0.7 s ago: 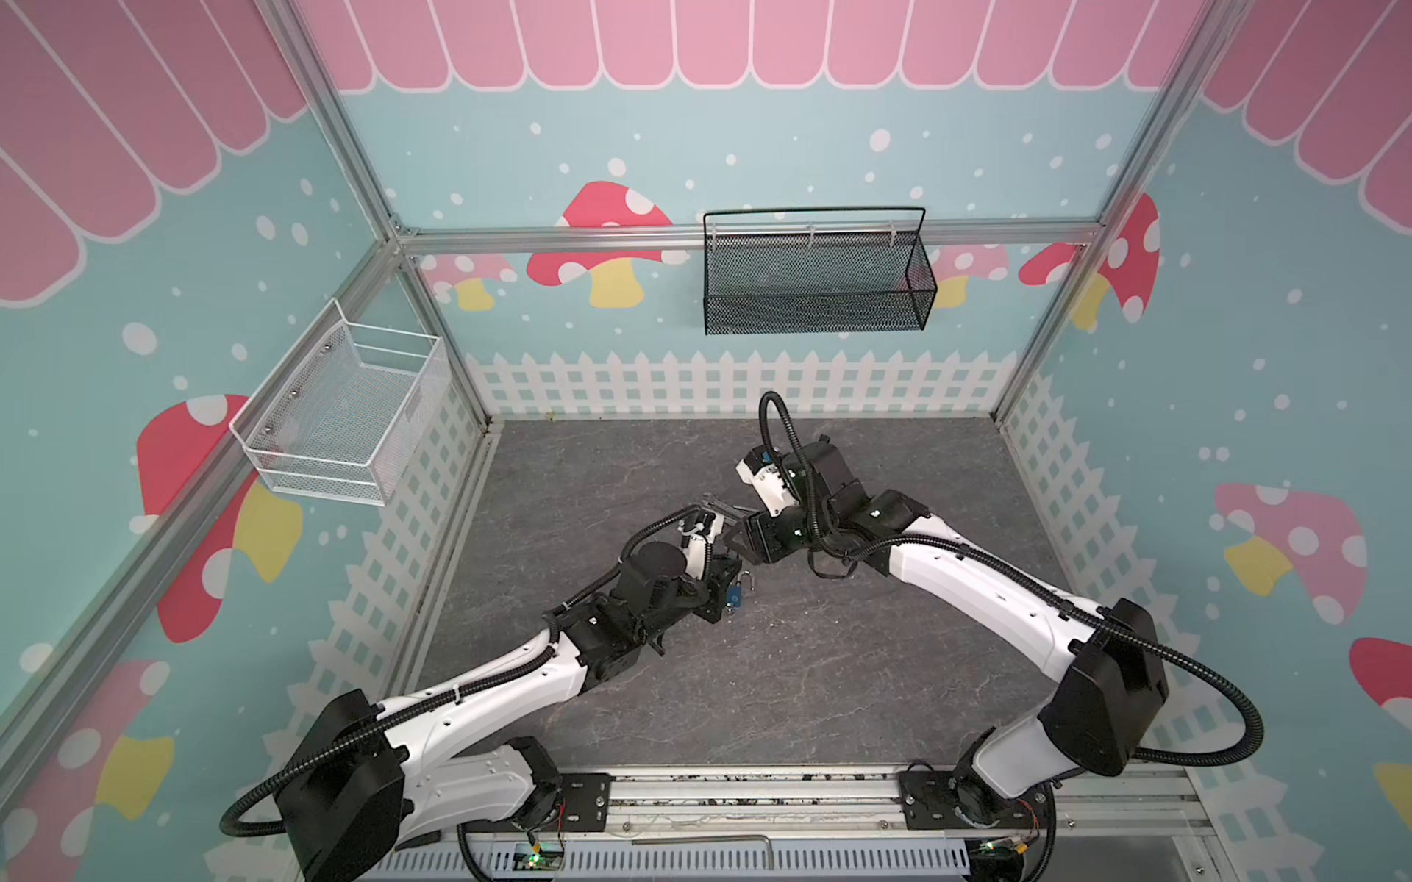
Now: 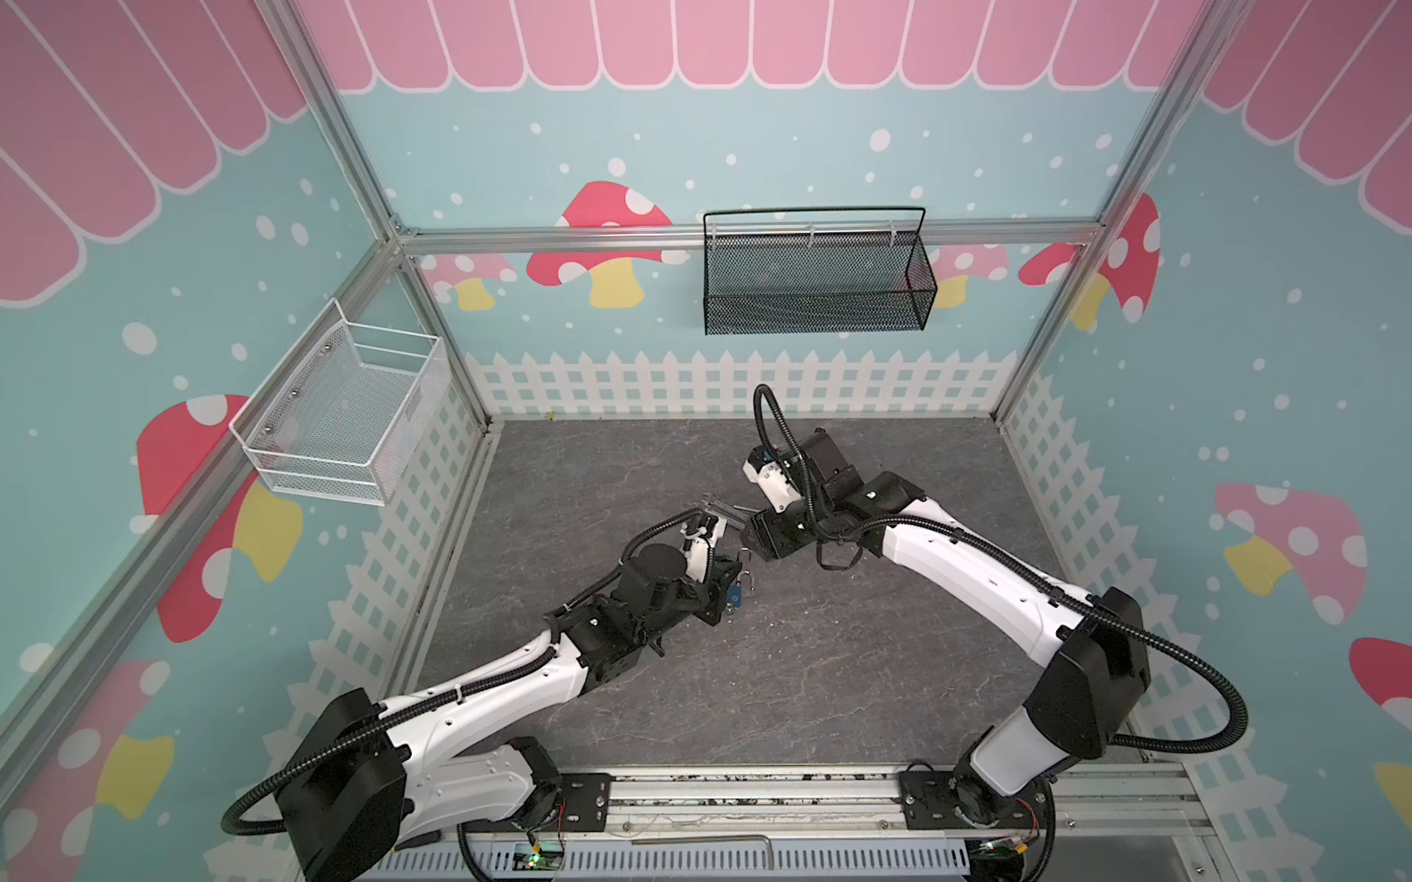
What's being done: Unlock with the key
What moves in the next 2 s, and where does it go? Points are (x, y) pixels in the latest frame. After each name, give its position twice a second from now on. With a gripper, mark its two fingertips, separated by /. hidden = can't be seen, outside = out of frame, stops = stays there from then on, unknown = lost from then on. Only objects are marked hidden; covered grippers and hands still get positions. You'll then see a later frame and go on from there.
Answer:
robot's left gripper: (729, 560)/(737, 564) (759, 572)/(767, 575) (781, 606)/(789, 608) (745, 572)/(790, 575) (516, 547)/(569, 527)
robot's right gripper: (744, 540)/(772, 525) (808, 543)/(839, 538) (858, 539)/(891, 546) (889, 519)/(934, 529) (938, 543)/(994, 556)

